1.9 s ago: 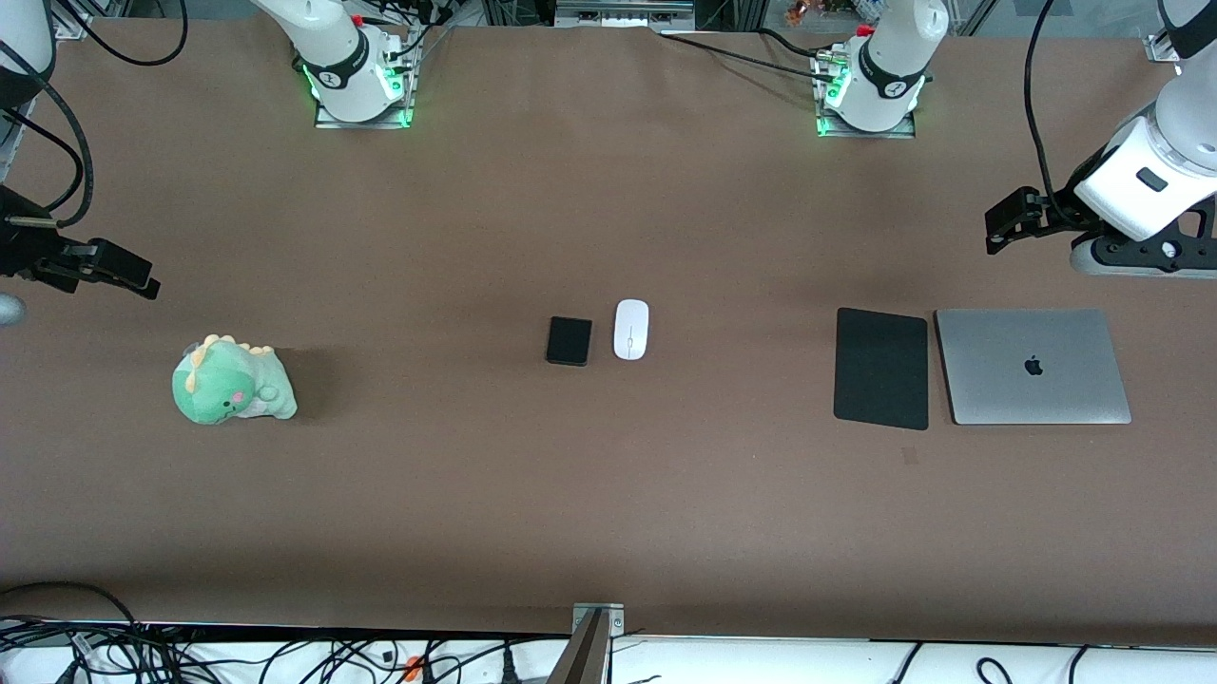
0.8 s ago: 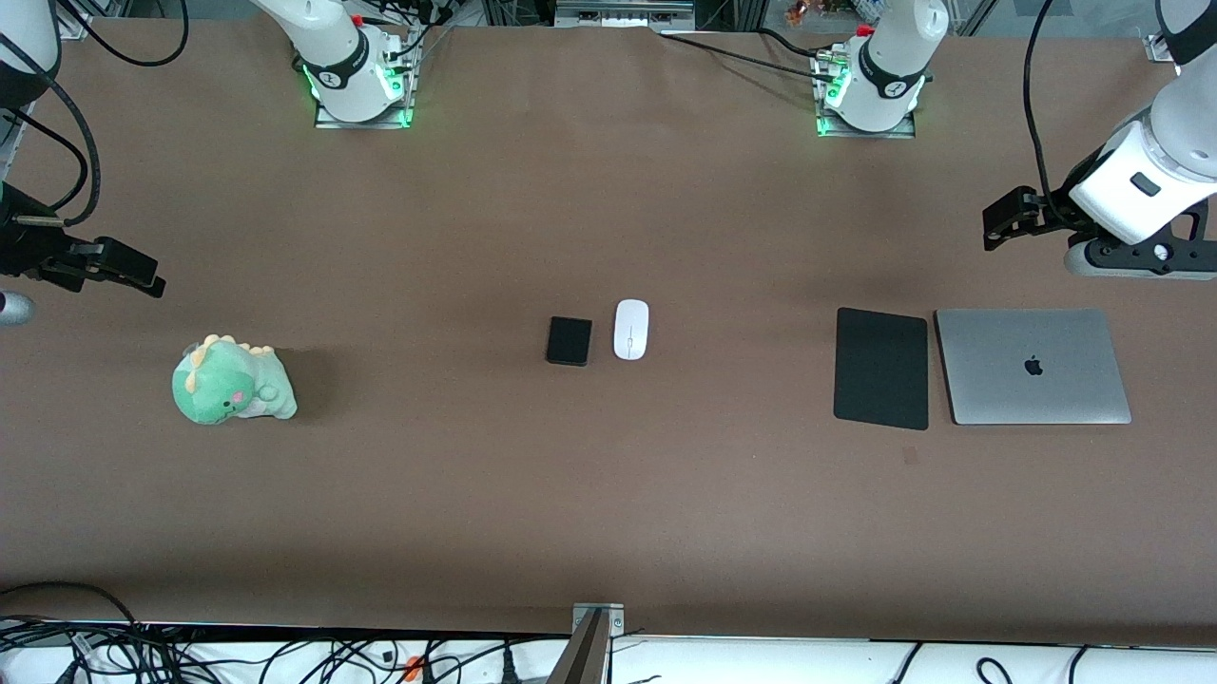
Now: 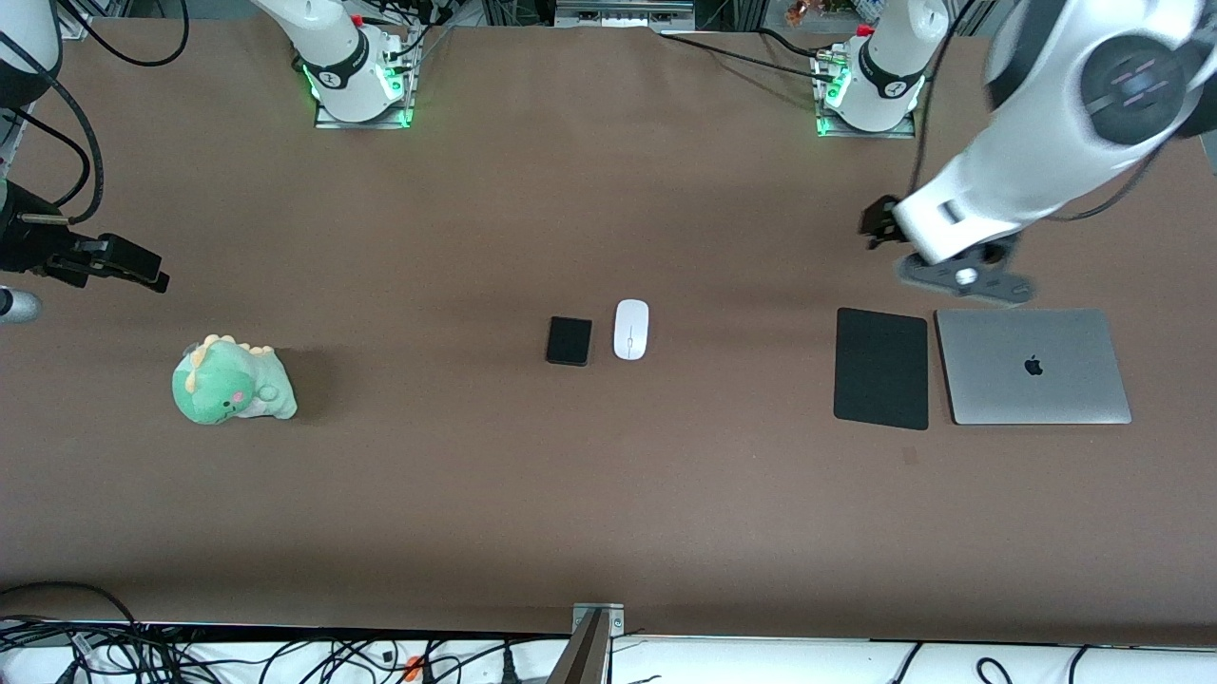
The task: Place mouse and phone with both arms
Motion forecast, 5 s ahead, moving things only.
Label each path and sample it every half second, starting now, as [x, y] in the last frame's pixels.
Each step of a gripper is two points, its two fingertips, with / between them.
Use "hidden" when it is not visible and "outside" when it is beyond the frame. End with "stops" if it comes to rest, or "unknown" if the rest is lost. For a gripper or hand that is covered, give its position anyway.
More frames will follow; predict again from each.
white computer mouse: [631, 329] [631, 329] [631, 329] [631, 329] [631, 329] hidden hidden hidden hidden [886, 372] [886, 372]
robot's left gripper: [876, 242]/[947, 258] [726, 311]/[785, 322] [621, 326]/[674, 329] [607, 325]/[656, 328] [606, 326]/[652, 330] [622, 327]/[653, 328] [739, 339]/[776, 334] [873, 370]/[912, 369] [876, 378]/[910, 381] [866, 369]/[905, 373] [879, 365]/[933, 370]
robot's right gripper: [89, 280]/[162, 285] [97, 280]/[170, 284] [98, 280]/[171, 284] [97, 280]/[171, 284] [97, 280]/[171, 284] [100, 280]/[173, 284] [106, 279]/[180, 282] [123, 266]/[196, 267] [180, 276]/[251, 272] [285, 303]/[351, 303] [412, 326]/[473, 333]

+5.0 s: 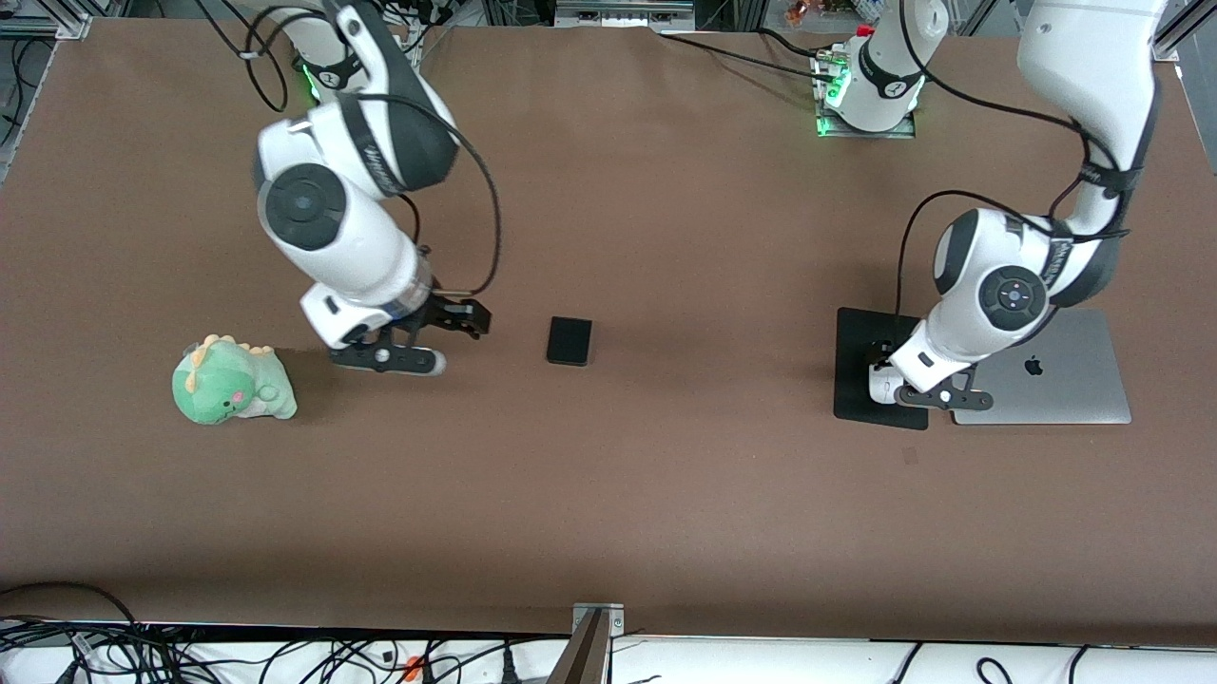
small black phone: [569, 340] [569, 340] [569, 340] [569, 340] [569, 340] [564, 342] [553, 346] hidden [377, 391] [362, 391] [359, 391]
robot's left gripper: [879, 365]/[933, 370] [904, 339]/[968, 344] [969, 304]/[1047, 317] [966, 283]/[1040, 295] [981, 293]/[1055, 303] [1027, 308]/[1103, 313] [1048, 264]/[1126, 266] [1042, 229]/[1120, 233] [1057, 216]/[1139, 220] [1056, 214]/[1138, 218] [1040, 246]/[1122, 253]
robot's right gripper: [412, 326]/[473, 333] [496, 340]/[550, 353] [542, 339]/[592, 350] [543, 336]/[591, 342] [545, 338]/[593, 340] [548, 340]/[588, 341] [502, 363]/[545, 360] [414, 392]/[458, 391] [362, 389]/[405, 390] [333, 390]/[375, 390] [332, 388]/[381, 388]

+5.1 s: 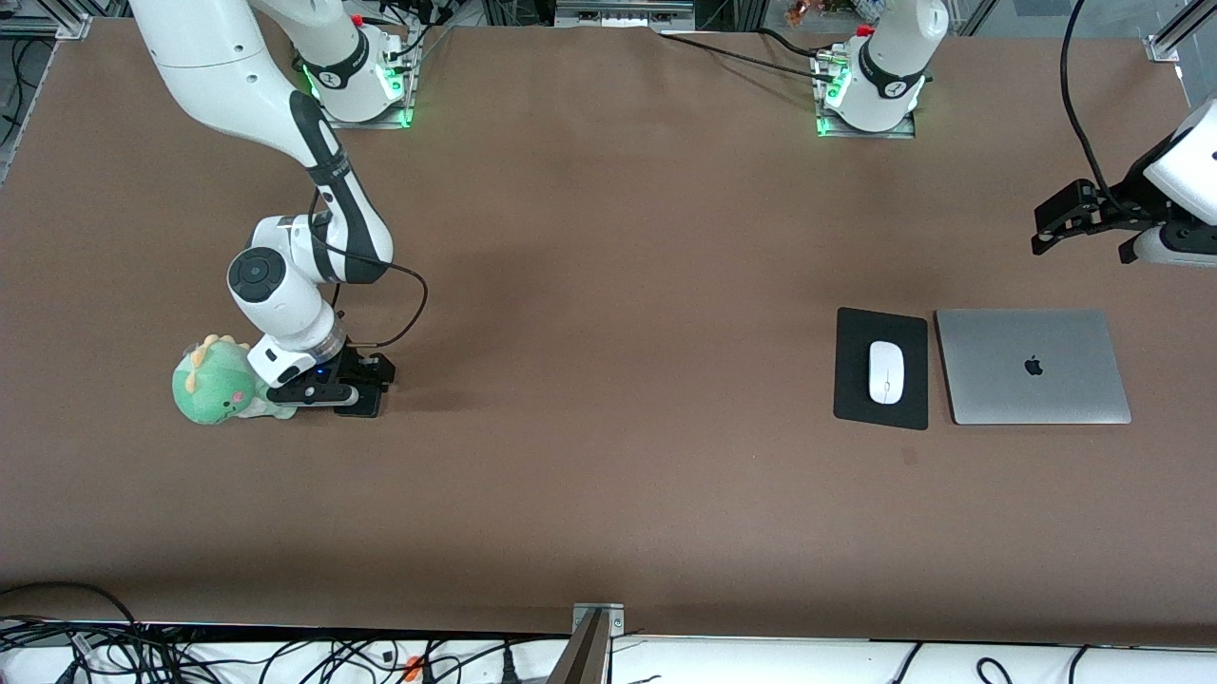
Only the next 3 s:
robot's left gripper: [1037, 247]/[1118, 255] [1008, 275]/[1088, 285] [1014, 283]/[1095, 293] [1026, 303]/[1108, 313] [1034, 293]/[1117, 300] [1029, 273]/[1112, 281] [1031, 269]/[1112, 276]
robot's right gripper: [333, 388]/[383, 388] [335, 387]/[387, 386] [271, 365]/[328, 364] [191, 311]/[254, 309] [126, 278]/[195, 277] [111, 262]/[183, 261] [108, 259]/[181, 258]

